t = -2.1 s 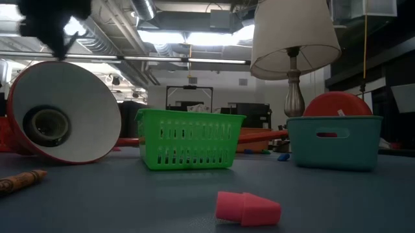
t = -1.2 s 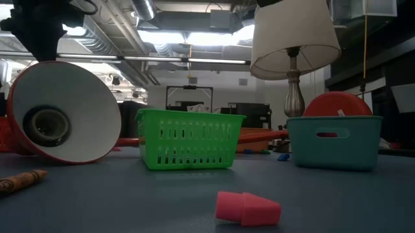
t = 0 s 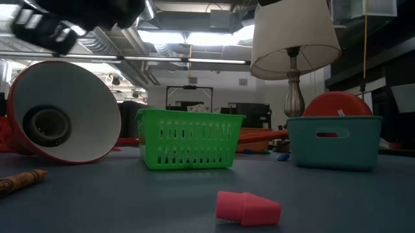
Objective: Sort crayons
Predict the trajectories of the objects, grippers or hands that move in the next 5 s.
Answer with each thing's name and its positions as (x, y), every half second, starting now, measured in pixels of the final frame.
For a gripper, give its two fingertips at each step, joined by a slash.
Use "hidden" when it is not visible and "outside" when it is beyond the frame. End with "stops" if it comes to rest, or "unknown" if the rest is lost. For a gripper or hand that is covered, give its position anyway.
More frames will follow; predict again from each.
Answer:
robot's left gripper: (109, 26)/(120, 11) outside/(15, 49) (1, 113)/(26, 101) (41, 121)/(62, 109) (2, 95)/(27, 80) outside (31, 38)/(44, 32) (35, 86)/(46, 81) (17, 116)/(30, 112) (3, 168)/(18, 165) (19, 166)/(33, 162)

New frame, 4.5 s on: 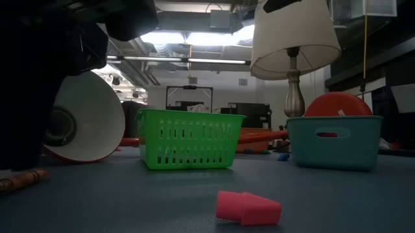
orange crayon: (18, 182) (20, 181) (21, 181) (22, 181) (24, 181) (26, 181) (43, 129) (189, 9) hidden hidden hidden
robot's left gripper: (3, 168)/(18, 165) (19, 166)/(33, 162) (18, 166)/(33, 163) (7, 205)/(24, 201) (28, 201)/(43, 198) (48, 196)/(49, 196) (107, 133)/(107, 133) (203, 5)/(203, 4) outside outside outside

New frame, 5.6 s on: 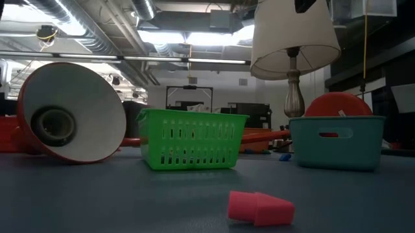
robot's left gripper: outside outside outside (254, 37)/(258, 33) (208, 91)/(210, 90) (173, 109)/(175, 109) (157, 133)/(160, 133) (150, 144)/(153, 145) (148, 144)/(151, 145) (143, 151)/(145, 152) (143, 151)/(144, 151)
robot's right gripper: outside outside outside outside outside outside outside outside outside outside outside/(407, 30)

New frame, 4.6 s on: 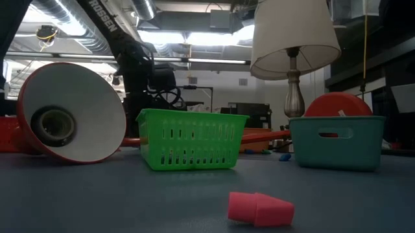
robot's left gripper: (142, 151)/(145, 152) (143, 151)/(144, 151) (151, 133)/(151, 133) (161, 110)/(161, 110) (185, 94)/(186, 94) (190, 99)/(191, 99) (204, 115)/(204, 115) (198, 116)/(202, 114) (167, 131)/(171, 130) (162, 144)/(166, 144) (160, 151)/(163, 151)
robot's right gripper: outside outside/(393, 10) outside outside (340, 4)/(332, 13) (335, 31)/(327, 39) (333, 44)/(326, 52) (330, 52)/(324, 58) stops

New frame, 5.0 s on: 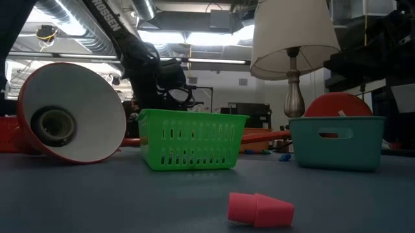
robot's left gripper: (160, 151)/(163, 151) (152, 129)/(152, 129) (74, 89)/(74, 89) (34, 94)/(35, 95) (70, 104)/(73, 105) (150, 97)/(153, 95) (149, 128)/(151, 128) (143, 143)/(145, 144) (148, 140)/(150, 140) (146, 141)/(148, 142) (146, 144)/(148, 145)

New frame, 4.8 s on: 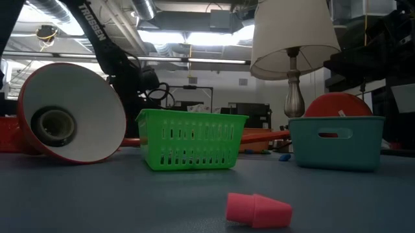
robot's left gripper: (146, 143)/(148, 144) (144, 146)/(146, 147) (144, 147)/(145, 147) (150, 147)/(150, 147) (171, 126)/(171, 126) (190, 114)/(190, 114) (205, 99)/(208, 98) (179, 110)/(181, 109) (150, 128)/(151, 129) (143, 136)/(144, 137) (142, 140)/(143, 141)

